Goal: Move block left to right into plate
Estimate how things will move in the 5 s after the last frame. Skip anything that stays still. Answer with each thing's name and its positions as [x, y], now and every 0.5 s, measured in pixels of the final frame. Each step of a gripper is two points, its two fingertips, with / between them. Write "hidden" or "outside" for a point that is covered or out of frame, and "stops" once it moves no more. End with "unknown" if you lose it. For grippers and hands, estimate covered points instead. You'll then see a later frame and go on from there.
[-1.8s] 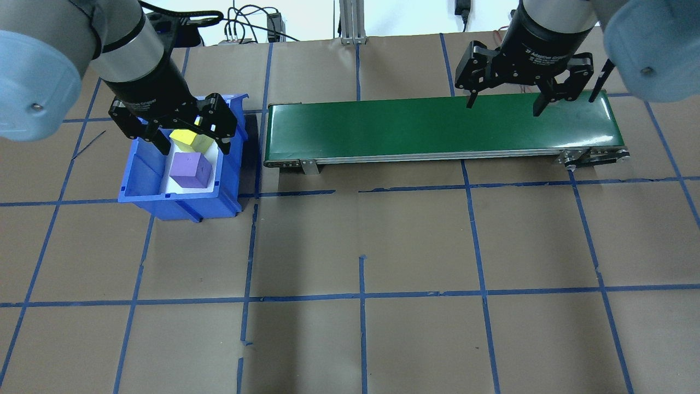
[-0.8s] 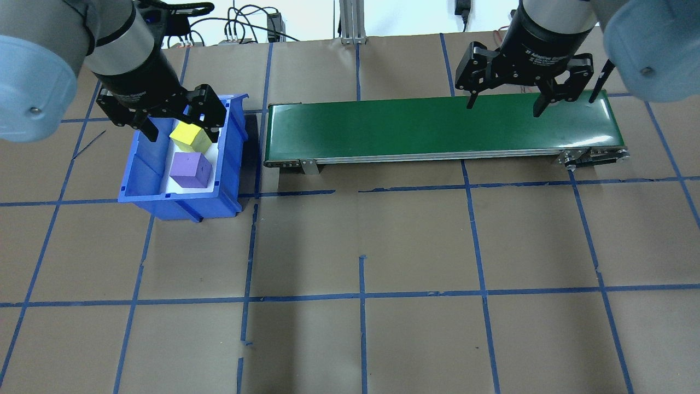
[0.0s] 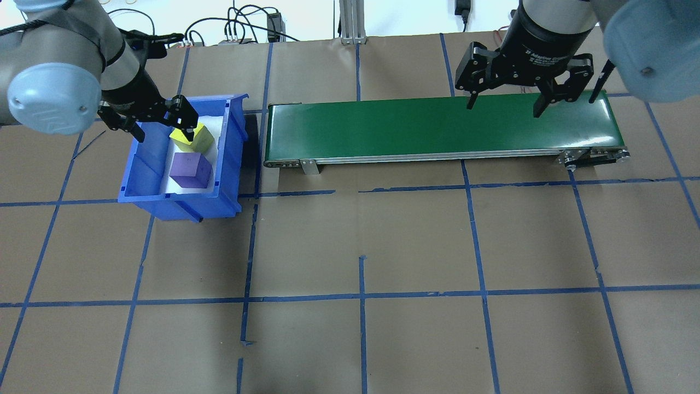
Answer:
purple block: [190, 170] [190, 170] [190, 170] [190, 170] [190, 165] [188, 132] [198, 105] [257, 104] [299, 118] [314, 124] [329, 121]
robot's left gripper: [144, 138]/[190, 137] [164, 151]/[206, 150] [171, 167]/[211, 166] [162, 170]/[201, 170] [177, 175]/[194, 175] [177, 162]/[191, 162] [183, 105]/[199, 106] [248, 110]/[263, 110] [277, 125]/[315, 124] [271, 113]/[310, 113] [203, 101]/[245, 101]

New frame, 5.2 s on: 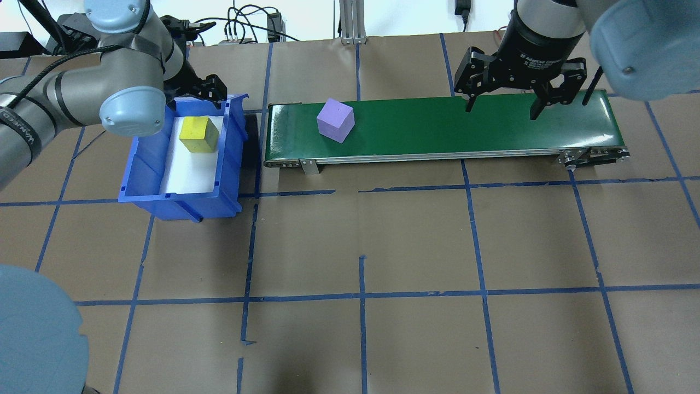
purple block: [336, 120] [351, 119] [365, 119] [380, 118] [393, 117] [408, 117] [424, 116] [436, 116] [452, 115] [462, 115] [483, 113]
yellow block: [199, 135] [199, 135] [199, 135] [199, 135] [199, 134] [199, 131] [192, 88] [237, 74] [277, 108] [292, 122] [314, 128]
robot's left gripper: [177, 106]/[219, 105] [171, 119]/[211, 120] [176, 127]/[214, 128] [176, 128]/[215, 130] [180, 131]/[212, 133] [193, 133]/[203, 134] [181, 88]/[193, 89] [238, 76]/[249, 79] [261, 107]/[298, 116] [264, 116]/[301, 122] [225, 106]/[268, 115]
robot's right gripper: [470, 108]/[529, 115] [458, 129]/[509, 136] [477, 101]/[523, 112] [524, 84]/[565, 94] [530, 87]/[567, 96] [524, 91]/[560, 102] [527, 89]/[563, 103] [526, 88]/[562, 103] [526, 88]/[562, 103] [525, 87]/[561, 103] [516, 86]/[553, 104]

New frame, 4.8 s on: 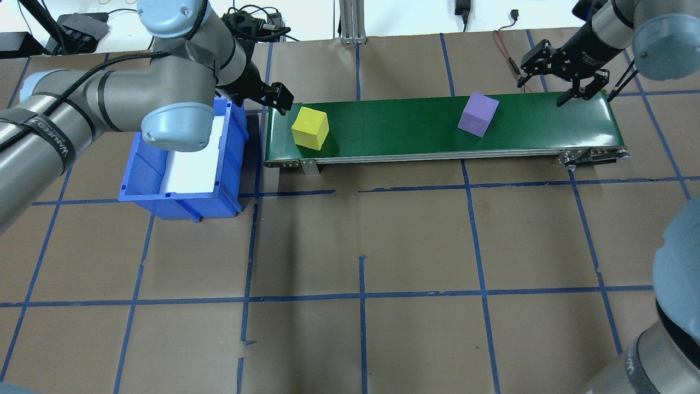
purple block: [478, 114] [493, 113] [507, 113] [515, 113] [519, 113] [550, 106] [628, 112] [695, 129] hidden hidden hidden
yellow block: [310, 128] [324, 127] [338, 127] [346, 127] [360, 126] [378, 125] [397, 124] [412, 123] [426, 123] [439, 123] [454, 122]
robot's left gripper: [244, 104]/[285, 112] [177, 118]/[226, 127] [165, 138]/[217, 145] [160, 138]/[213, 145] [159, 138]/[212, 146] [159, 138]/[212, 145] [159, 138]/[212, 146] [159, 139]/[212, 146] [160, 139]/[213, 147] [175, 144]/[203, 148] [176, 143]/[203, 147]
robot's right gripper: [520, 85]/[556, 103] [509, 91]/[548, 109] [504, 92]/[543, 108] [500, 96]/[536, 111] [506, 117]/[525, 124] [525, 107]/[544, 113] [611, 107]/[633, 110] outside outside outside outside

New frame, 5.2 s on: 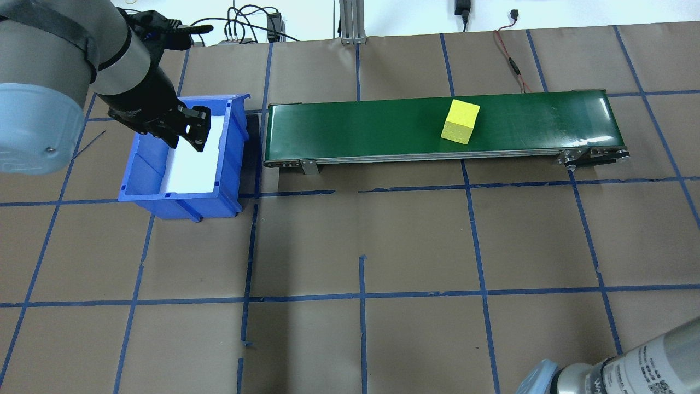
yellow block: [460, 121] [473, 121] [490, 120] [504, 119] [518, 118] [522, 118] [535, 117] [587, 112] hidden hidden hidden
robot's left gripper: [181, 144]/[198, 146] [184, 147]/[193, 148] [180, 149]/[197, 151] [178, 149]/[201, 151] [181, 149]/[199, 151] [175, 148]/[203, 152] [173, 147]/[206, 151] [170, 146]/[208, 151] [164, 144]/[212, 150] stops
robot's right gripper: outside [609, 97]/[654, 104] [545, 85]/[588, 97] [508, 87]/[547, 104] [500, 95]/[538, 111] [503, 119]/[524, 127] [516, 120]/[528, 124] [568, 115]/[584, 118] outside outside outside

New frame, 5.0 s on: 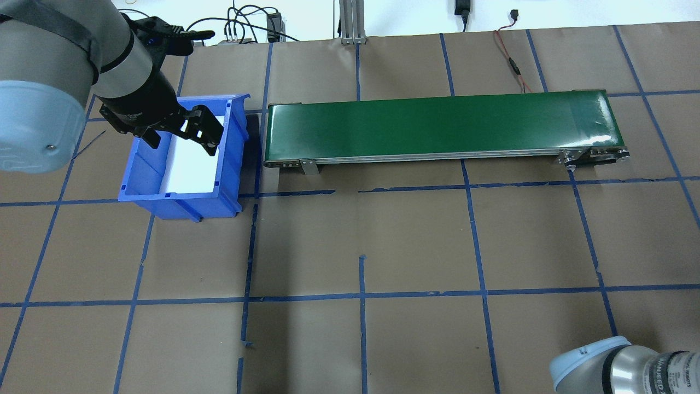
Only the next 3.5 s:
robot's right gripper: outside outside outside outside [580, 124]/[645, 130] [502, 120]/[563, 133] [487, 120]/[549, 131] [471, 123]/[532, 128]

